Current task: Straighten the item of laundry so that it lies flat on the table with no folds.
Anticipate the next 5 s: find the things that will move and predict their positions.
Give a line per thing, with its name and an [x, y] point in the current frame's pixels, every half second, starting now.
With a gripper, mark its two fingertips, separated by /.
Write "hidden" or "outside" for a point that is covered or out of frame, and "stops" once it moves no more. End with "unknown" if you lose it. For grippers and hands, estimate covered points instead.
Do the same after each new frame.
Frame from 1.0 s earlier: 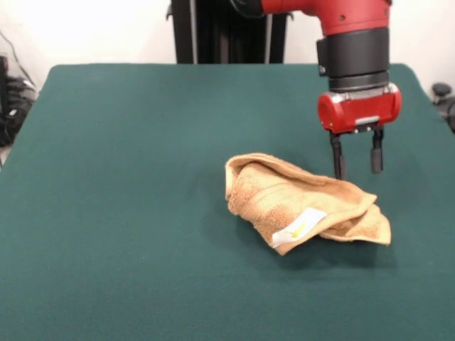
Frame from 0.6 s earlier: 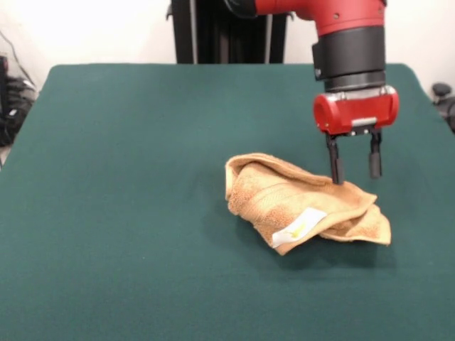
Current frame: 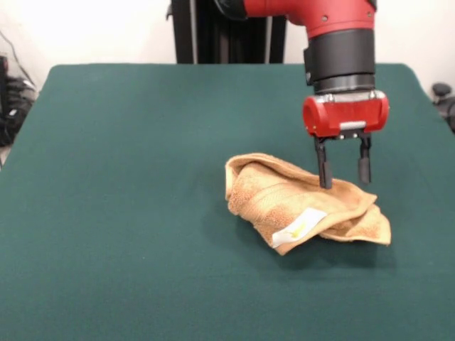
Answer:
orange towel: [302, 203] [302, 203] [302, 204] [302, 204] [302, 204] [304, 201] [308, 195] [306, 198] [306, 198] [306, 198] [308, 195]
gripper: [366, 184]/[337, 188] [346, 193]/[318, 196] [343, 198]/[314, 200] [351, 191]/[322, 195] [371, 183]/[341, 186] [381, 184]/[353, 188] [386, 185]/[359, 189] [390, 186]/[363, 190] [383, 186]/[355, 189] [376, 187]/[348, 190] [365, 192]/[338, 194]

